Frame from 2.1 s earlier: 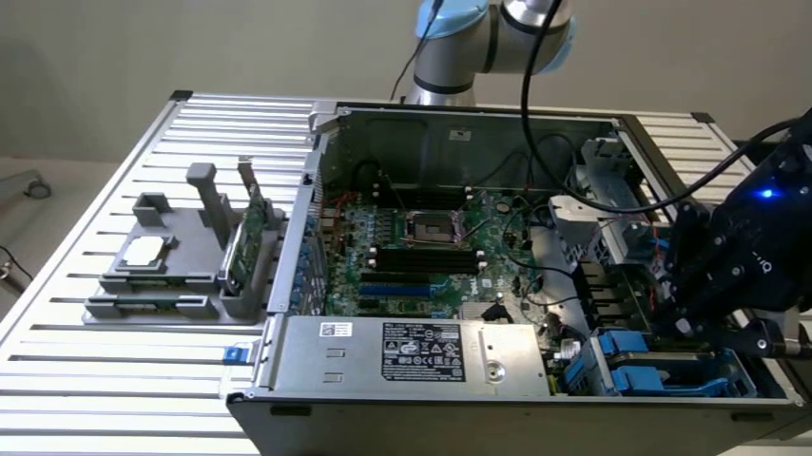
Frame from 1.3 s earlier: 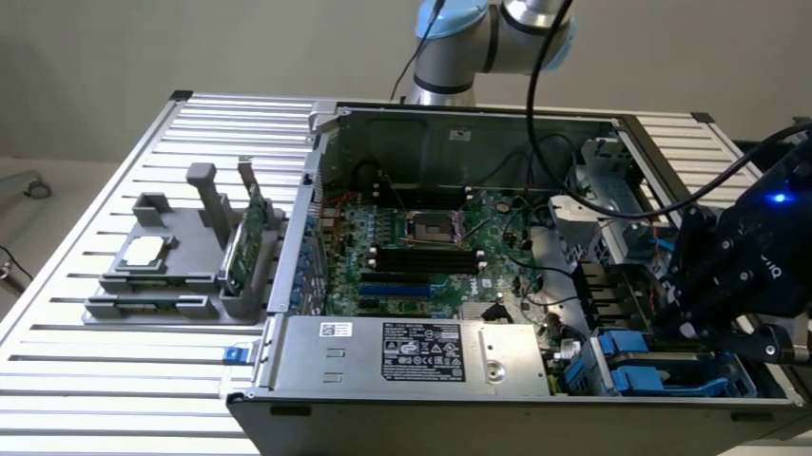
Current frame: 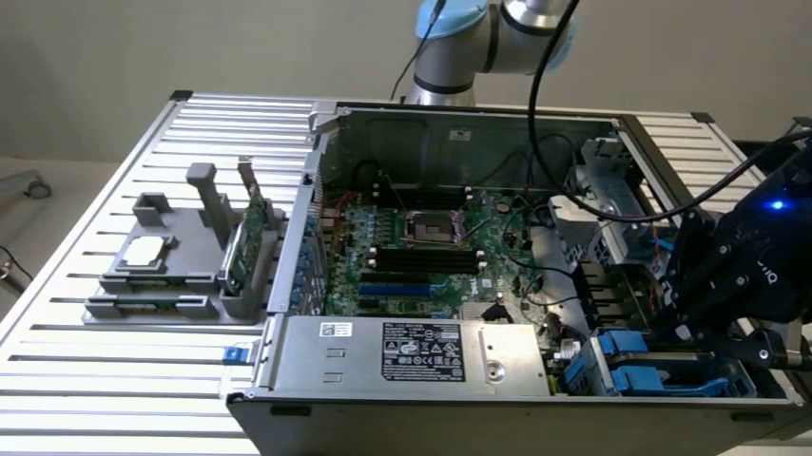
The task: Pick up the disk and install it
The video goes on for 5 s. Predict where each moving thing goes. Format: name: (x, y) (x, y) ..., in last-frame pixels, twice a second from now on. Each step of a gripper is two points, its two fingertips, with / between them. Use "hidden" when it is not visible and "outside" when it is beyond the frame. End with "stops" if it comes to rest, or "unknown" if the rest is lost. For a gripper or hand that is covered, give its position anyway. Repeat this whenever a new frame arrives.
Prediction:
gripper: (663, 337)/(660, 330) (663, 335)/(660, 328) (664, 333)/(662, 327) (666, 333)/(663, 327) (665, 336)/(663, 329) (665, 338)/(663, 332) (665, 340)/(661, 329) (670, 350)/(658, 315) (674, 357)/(656, 302) (660, 360)/(641, 297) (632, 357)/(617, 299)

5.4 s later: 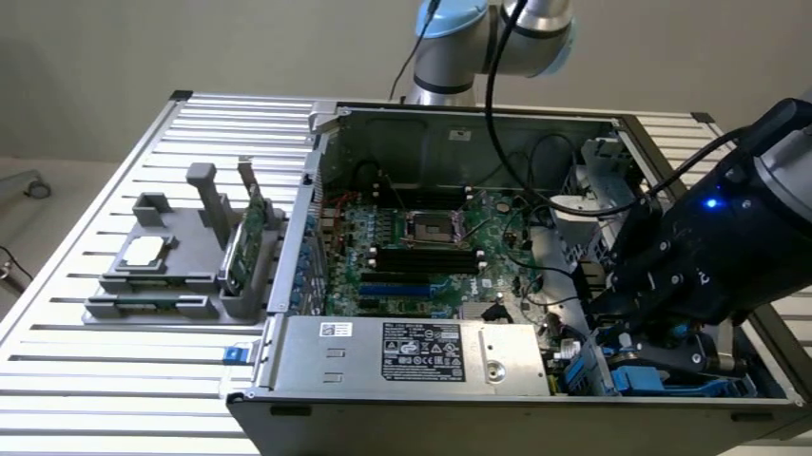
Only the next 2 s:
gripper: (610, 345)/(601, 308) (603, 334)/(598, 315) (603, 334)/(598, 315) (601, 327)/(600, 321) (600, 324)/(600, 324)

